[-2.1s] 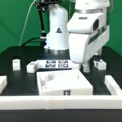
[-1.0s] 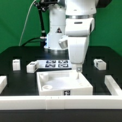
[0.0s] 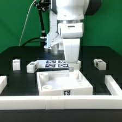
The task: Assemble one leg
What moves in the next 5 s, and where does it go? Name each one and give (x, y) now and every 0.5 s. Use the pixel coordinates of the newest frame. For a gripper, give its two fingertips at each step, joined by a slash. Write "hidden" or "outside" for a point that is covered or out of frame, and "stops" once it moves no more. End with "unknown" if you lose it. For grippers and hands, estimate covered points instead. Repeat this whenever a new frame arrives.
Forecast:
white square tabletop: (64, 84) (64, 84) (63, 85) (62, 85) (62, 85) (65, 85) (75, 85) (82, 87) (86, 89) stops
gripper: (70, 71)/(69, 64) (62, 75)/(61, 68) (63, 79)/(61, 73) (62, 77)/(62, 75) (62, 76)/(62, 76) (68, 76)/(68, 75) (81, 77)/(80, 76) (84, 79)/(84, 78) (86, 80)/(86, 79) (86, 81)/(85, 78) (86, 83)/(84, 76)

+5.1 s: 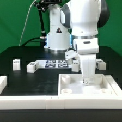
gripper: (86, 83)/(84, 76) (86, 71)/(86, 65) (85, 68)/(85, 62) (81, 66)/(90, 61) (82, 62)/(97, 60) (91, 62)/(106, 60) (95, 61)/(109, 59) (94, 62)/(107, 60) (93, 62)/(106, 61) (94, 64)/(105, 63) (97, 64)/(102, 63)

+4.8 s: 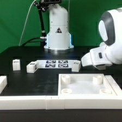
white table leg with tags: (99, 64) (99, 64) (98, 53) (99, 55) (94, 52) (93, 54) (100, 53) (102, 55) (104, 61) (106, 70) (106, 74)
gripper: (97, 64)/(102, 63) (97, 64)/(102, 63) (95, 52)/(101, 50) (95, 57)/(102, 55) (89, 51)/(96, 50) (88, 52)/(95, 51) (95, 52)/(103, 51) (96, 54)/(105, 53) (98, 61)/(107, 59) (100, 69)/(109, 67) (100, 72)/(109, 71)

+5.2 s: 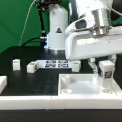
white table leg with tags: (106, 75) (108, 78) (109, 80) (109, 80) (109, 80) (109, 80) (109, 80) (109, 80) (109, 80) (108, 80) (107, 80)
gripper: (100, 73)/(109, 72) (102, 76)/(111, 74) (102, 77)/(111, 76) (97, 78)/(116, 75) (97, 76)/(117, 72) (99, 75)/(118, 70) (95, 75)/(115, 69) (96, 75)/(116, 70) (98, 76)/(120, 71) (102, 75)/(112, 73) (102, 75)/(112, 74)

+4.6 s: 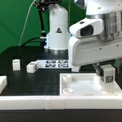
white table leg with tags: (108, 80) (107, 80) (107, 80) (108, 80) (109, 80) (110, 80) (110, 80) (109, 80) (108, 80) stops
gripper: (102, 75)/(112, 73) (101, 74)/(112, 74) (101, 74)/(111, 75) (105, 73)/(112, 76) (107, 72)/(113, 76) (99, 72)/(120, 76) (98, 75)/(121, 76) (96, 77)/(118, 75) (102, 76)/(112, 75) (103, 76)/(113, 77) (107, 75)/(115, 78)

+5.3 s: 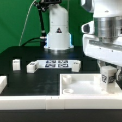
gripper: (107, 75)/(115, 78) (100, 74)/outside (98, 76)/(121, 74) (100, 77)/(117, 74) (103, 76)/(113, 75) (102, 75)/(113, 76) (104, 74)/(112, 76) (104, 74)/(113, 77) (98, 74)/(120, 77) (97, 76)/(120, 75) (100, 77)/(116, 74)

